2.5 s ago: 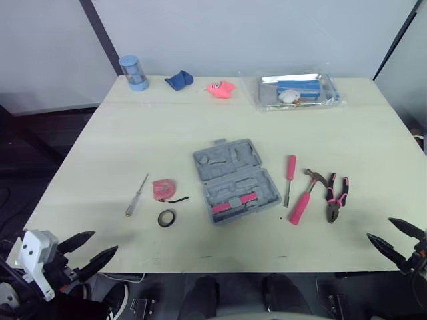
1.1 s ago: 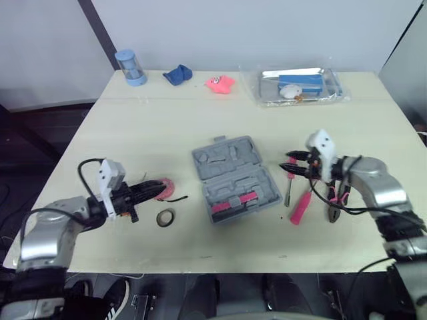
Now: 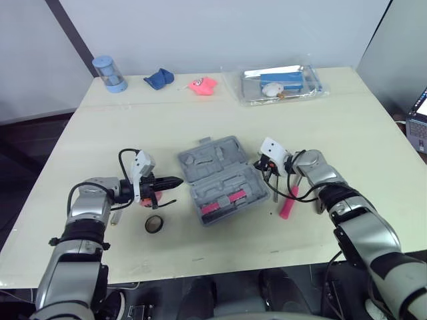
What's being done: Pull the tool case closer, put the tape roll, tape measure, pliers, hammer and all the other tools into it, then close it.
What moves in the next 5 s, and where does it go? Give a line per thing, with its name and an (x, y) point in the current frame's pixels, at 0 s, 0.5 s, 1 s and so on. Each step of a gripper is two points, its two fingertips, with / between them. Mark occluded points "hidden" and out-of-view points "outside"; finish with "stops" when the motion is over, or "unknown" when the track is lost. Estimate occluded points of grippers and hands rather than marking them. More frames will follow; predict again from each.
grey plastic tool case: (223, 181) (223, 181) (219, 183) (219, 183) (219, 184) (221, 190) (229, 205) (236, 222) (235, 233) (236, 237) (236, 237)
pink tape measure: (150, 196) (150, 196) (147, 198) (147, 198) (147, 198) hidden (152, 195) (157, 191) (158, 190) stops
left gripper: (183, 179)/(183, 181) (182, 181)/(183, 183) (184, 185)/(185, 186) (182, 189)/(183, 191) (184, 189)/(185, 191) (189, 192)/(189, 194) (194, 203)/(195, 205) (202, 216)/(202, 218) (201, 224)/(201, 226) (200, 231)/(200, 233) (200, 231)/(200, 233)
right gripper: (254, 163)/(254, 165) (249, 162)/(248, 164) (246, 163)/(245, 165) (245, 164)/(244, 166) (244, 165)/(243, 167) (246, 173)/(245, 175) (255, 189)/(255, 191) (266, 211)/(266, 213) (268, 226)/(268, 228) stops

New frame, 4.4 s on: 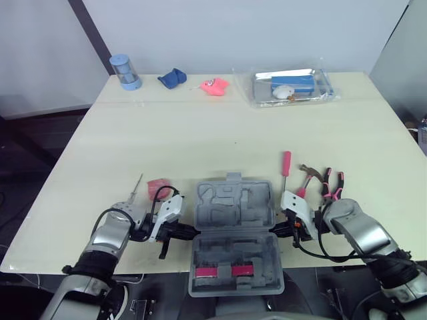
left gripper: (200, 231)/(200, 233) (200, 232)/(200, 234) (201, 229)/(201, 231) (202, 226)/(202, 228) (204, 225)/(204, 227) (202, 226)/(202, 228) (202, 226)/(202, 228) (202, 226)/(202, 228) (186, 226)/(190, 228) (146, 228)/(156, 232) (105, 230)/(123, 235)
right gripper: (269, 229)/(269, 231) (270, 229)/(270, 231) (271, 228)/(271, 230) (272, 227)/(272, 229) (274, 227)/(274, 229) (273, 227)/(273, 229) (272, 225)/(272, 227) (272, 224)/(272, 226) (291, 226)/(287, 229) (338, 230)/(325, 235) (385, 234)/(363, 241)

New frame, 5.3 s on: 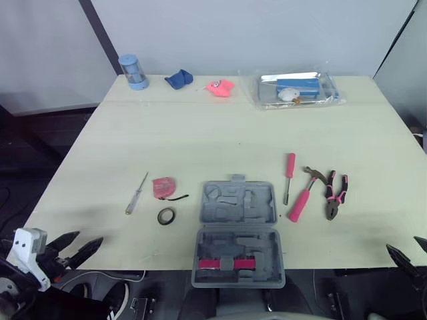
black tape roll: (167, 216) (167, 216) (167, 216) (167, 217) (168, 218) (169, 219) (178, 203) (192, 195) (207, 190) (209, 190) (211, 190)
left gripper: (80, 231)/(103, 237) (111, 224)/(131, 241) (142, 216)/(158, 245) (162, 213)/(174, 244) (167, 217)/(174, 236) (171, 220)/(173, 229) (181, 203)/(183, 210) (194, 195)/(196, 201) (208, 190)/(211, 196) (210, 191)/(212, 197) (213, 191)/(215, 197)
right gripper: (413, 237)/(386, 245) (370, 222)/(354, 243) (328, 207)/(323, 242) (302, 199)/(304, 242) (303, 200)/(305, 244) (303, 202)/(306, 246) (305, 200)/(308, 244) (311, 198)/(313, 240) (319, 196)/(319, 237) stops

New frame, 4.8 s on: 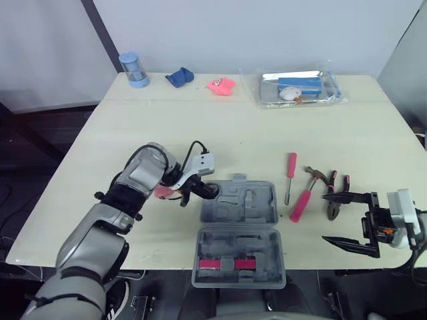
left gripper: (213, 192)/(215, 197) (213, 190)/(216, 195) (217, 183)/(218, 194) (220, 176)/(221, 192) (218, 176)/(219, 187) (220, 178)/(220, 181) (221, 181)/(221, 183) (221, 180)/(221, 187) (220, 180)/(220, 191) (213, 180)/(214, 194) (176, 182)/(180, 194)
right gripper: (321, 197)/(322, 237) (322, 196)/(321, 235) (322, 194)/(320, 232) (323, 191)/(319, 229) (322, 190)/(316, 227) (318, 190)/(311, 225) (317, 193)/(308, 227) (317, 193)/(308, 228) (317, 193)/(309, 228) (322, 193)/(313, 227) (347, 196)/(331, 223)

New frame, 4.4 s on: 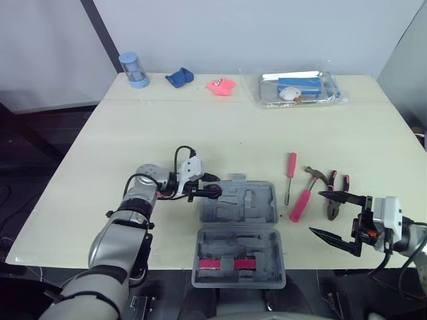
left gripper: (220, 179)/(220, 194) (183, 182)/(187, 194) (146, 184)/(154, 193) (130, 186)/(142, 197) (128, 188)/(144, 203) (143, 190)/(163, 203) (154, 195)/(175, 198) (157, 199)/(176, 196) (161, 200)/(172, 198) (164, 202)/(169, 200) (161, 203)/(172, 201)
right gripper: (318, 193)/(309, 228) (342, 195)/(327, 224) (366, 198)/(345, 219) (372, 198)/(350, 219) (365, 198)/(345, 221) (343, 186)/(329, 217) (327, 178)/(317, 215) (322, 178)/(313, 216) (321, 180)/(312, 217) (319, 182)/(311, 219) (318, 183)/(309, 220)

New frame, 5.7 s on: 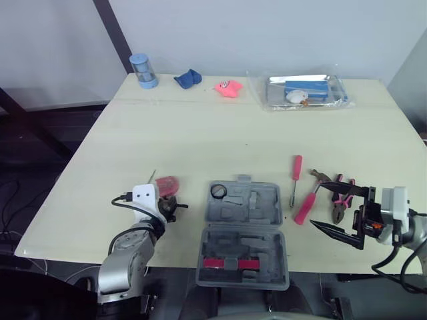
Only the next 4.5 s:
pink tape measure: (167, 186) (165, 189) (164, 206) (164, 223) (166, 228) (167, 230) (166, 232) stops
left gripper: (164, 199)/(174, 197) (162, 201)/(165, 200) (162, 221)/(165, 220) (167, 237)/(170, 236) (162, 242)/(178, 249) (149, 243)/(172, 259) (145, 231)/(166, 253) (149, 221)/(168, 247) (152, 219)/(167, 246) (155, 216)/(165, 245)
right gripper: (318, 184)/(310, 220) (318, 187)/(310, 224) (313, 198)/(311, 240) (308, 197)/(306, 239) (305, 197)/(304, 239) (303, 196)/(301, 238) (300, 196)/(298, 237) stops

